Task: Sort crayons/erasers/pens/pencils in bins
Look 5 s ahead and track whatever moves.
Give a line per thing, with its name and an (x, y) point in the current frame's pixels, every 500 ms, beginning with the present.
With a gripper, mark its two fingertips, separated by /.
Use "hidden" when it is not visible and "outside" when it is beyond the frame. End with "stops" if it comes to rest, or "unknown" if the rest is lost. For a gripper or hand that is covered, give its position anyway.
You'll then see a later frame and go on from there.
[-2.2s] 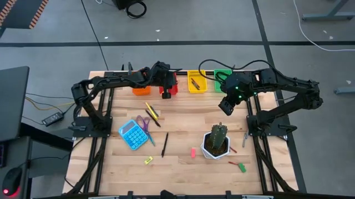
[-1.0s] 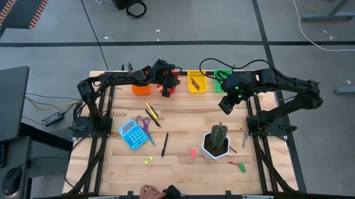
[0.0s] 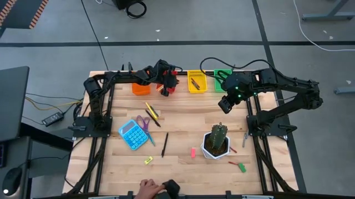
robot's left gripper: (179, 81)/(178, 83) (177, 80)/(176, 85) (178, 77)/(178, 83) (168, 88)/(171, 90) (165, 117)/(167, 118) (163, 131)/(163, 131) (165, 139)/(166, 139) (164, 144)/(169, 146) (163, 145)/(166, 146) (167, 147)/(168, 147) (167, 147)/(169, 147)

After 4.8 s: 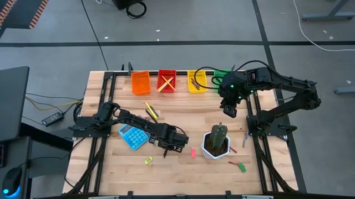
black pen: (167, 145) (167, 145) (167, 145) (168, 145) (171, 146) (172, 146) hidden hidden hidden hidden (175, 135)
robot's left gripper: (167, 147)/(169, 147) (167, 147)/(169, 147) (167, 147)/(171, 148) (168, 147)/(169, 147) (174, 144)/(175, 144) (169, 151)/(173, 152) (170, 154)/(175, 156) (169, 154)/(174, 156) (170, 154)/(171, 154) (174, 147)/(175, 148) (180, 134)/(180, 135)

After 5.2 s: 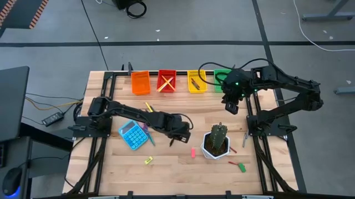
black pen: (175, 135) hidden hidden hidden hidden hidden hidden hidden hidden (222, 67) (221, 66)
robot's left gripper: (176, 136)/(178, 136) (168, 142)/(173, 144) (170, 143)/(174, 145) (171, 143)/(173, 144) (176, 141)/(177, 142) (185, 132)/(187, 133) (196, 110)/(197, 110) (217, 89)/(217, 89) (220, 83)/(220, 83) (219, 80)/(220, 80) (218, 78)/(219, 78)
robot's right gripper: (222, 103)/(223, 99) (223, 103)/(224, 100) (223, 103)/(224, 100) (223, 103)/(224, 100) (223, 103)/(223, 100) (225, 101)/(225, 98) (230, 95)/(231, 92) (227, 86)/(227, 84) (222, 76)/(223, 75) (218, 74)/(220, 72) (219, 72)/(220, 72)

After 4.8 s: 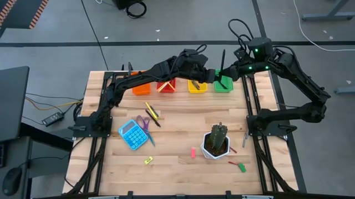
black pen: (222, 66) (220, 66) (219, 66) (220, 67) (220, 67) (222, 68) (223, 75) (224, 75) (225, 77) (224, 81) (224, 81)
robot's left gripper: (219, 78)/(219, 78) (218, 78)/(219, 78) (219, 80)/(219, 80) (219, 81)/(219, 81) (218, 81)/(219, 81) (211, 84)/(213, 85) (196, 81)/(198, 82) (182, 85)/(183, 86) (179, 84)/(180, 85) stops
robot's right gripper: (219, 73)/(220, 72) (219, 73)/(220, 72) (219, 72)/(220, 72) (218, 71)/(219, 70) (216, 72)/(217, 72) (220, 73)/(221, 72) (222, 82)/(223, 81) (223, 79)/(224, 79) (224, 81)/(225, 80) (225, 86)/(226, 85) (225, 85)/(225, 84)

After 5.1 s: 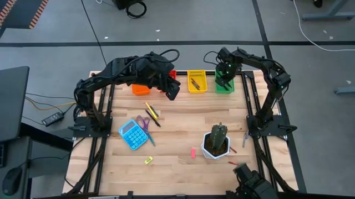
robot's left gripper: (179, 84)/(179, 84) (178, 84)/(179, 85) (178, 84)/(178, 84) (177, 80)/(178, 81) (177, 80)/(177, 80) (177, 80)/(177, 80) (176, 81)/(177, 81) (176, 81)/(177, 82) (177, 80)/(178, 80) (174, 78)/(175, 79) (153, 90)/(159, 92)
robot's right gripper: (224, 83)/(225, 82) (225, 87)/(226, 86) (224, 88)/(226, 87) (225, 87)/(227, 85) (222, 77)/(225, 76) (222, 74)/(224, 73) (221, 72)/(224, 71) (221, 72)/(224, 71) (227, 69)/(229, 67) (232, 92)/(234, 91) (227, 96)/(229, 95)

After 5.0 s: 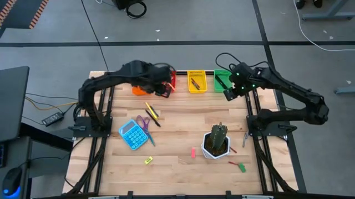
yellow pencil: (151, 111) (151, 111) (151, 111) hidden (151, 111) (151, 111) (151, 111) (152, 111) (153, 111) (159, 110) (160, 109)
gray crayon: (155, 111) hidden hidden hidden hidden hidden hidden (155, 111) (156, 111) (163, 109) (170, 109)
robot's left gripper: (153, 90)/(159, 92) (151, 114)/(158, 116) (148, 121)/(155, 122) (143, 123)/(150, 124) (141, 120)/(148, 120) (148, 115)/(153, 115) (145, 112)/(150, 111) (144, 113)/(150, 113) (146, 113)/(151, 113) (152, 112)/(154, 112) (152, 113)/(155, 112)

